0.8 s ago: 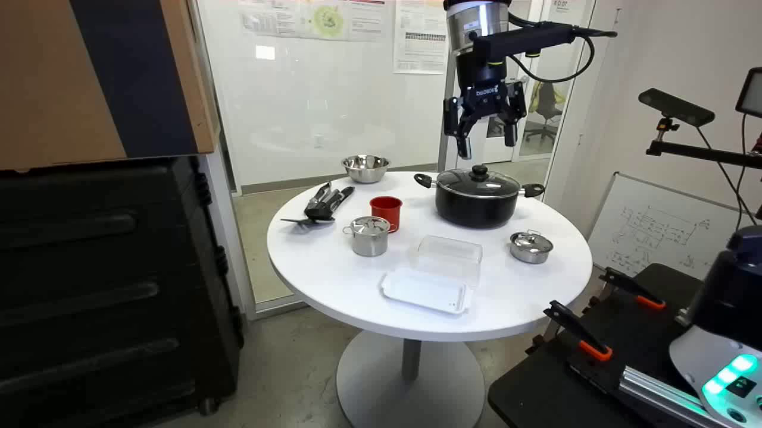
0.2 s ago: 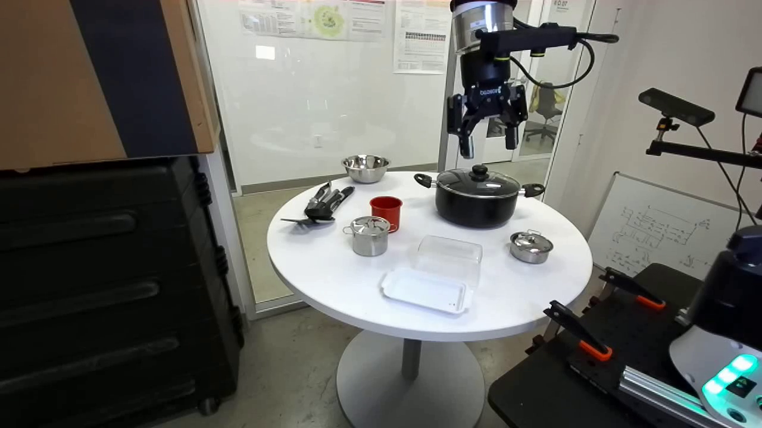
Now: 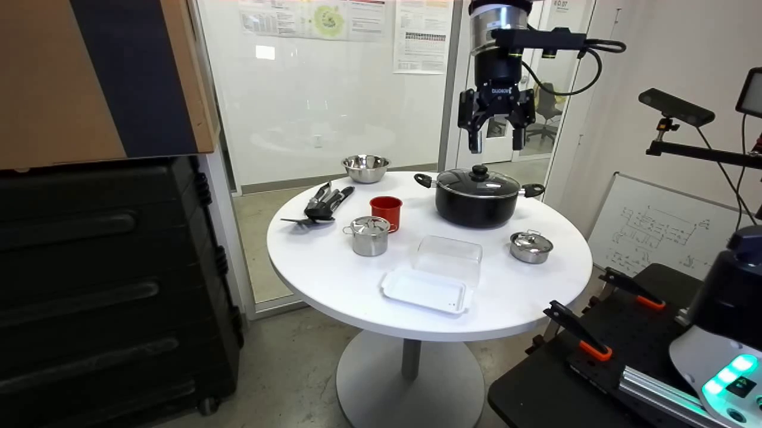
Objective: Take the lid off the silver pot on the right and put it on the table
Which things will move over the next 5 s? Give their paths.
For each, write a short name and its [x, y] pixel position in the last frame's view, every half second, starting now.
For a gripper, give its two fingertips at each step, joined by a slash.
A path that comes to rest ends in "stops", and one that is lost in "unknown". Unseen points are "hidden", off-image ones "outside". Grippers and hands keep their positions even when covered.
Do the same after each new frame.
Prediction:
gripper: [516, 150]/[478, 154] [555, 164]/[517, 163] [565, 189]/[528, 191] [562, 206]/[526, 212] [563, 208]/[526, 213] [564, 215]/[528, 220] [557, 224]/[522, 229] [554, 230]/[520, 235] [556, 234]/[524, 239] [546, 239]/[532, 240] [542, 238]/[535, 239]

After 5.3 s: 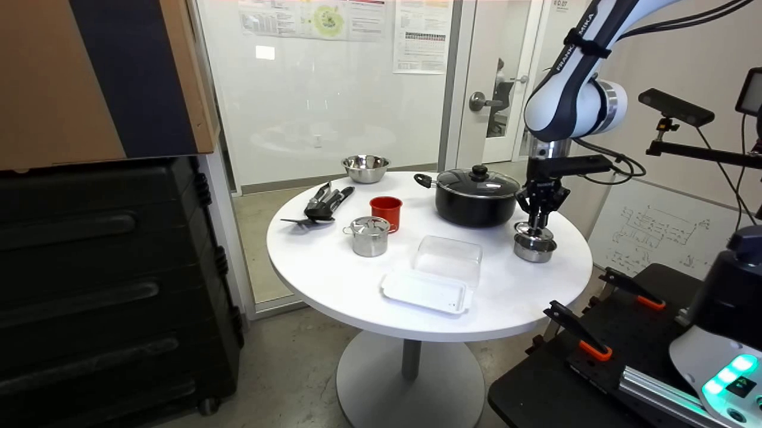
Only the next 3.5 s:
small silver lid: [535, 232] [521, 217] [502, 221] [493, 231] [492, 241] [492, 248] stops
gripper: [540, 228]/[534, 229] [530, 213]/[524, 213] [506, 215]/[500, 216] [497, 228]/[491, 229] [498, 237]/[492, 239] [497, 244]/[491, 245] [495, 244]/[488, 245] [505, 239]/[480, 243]

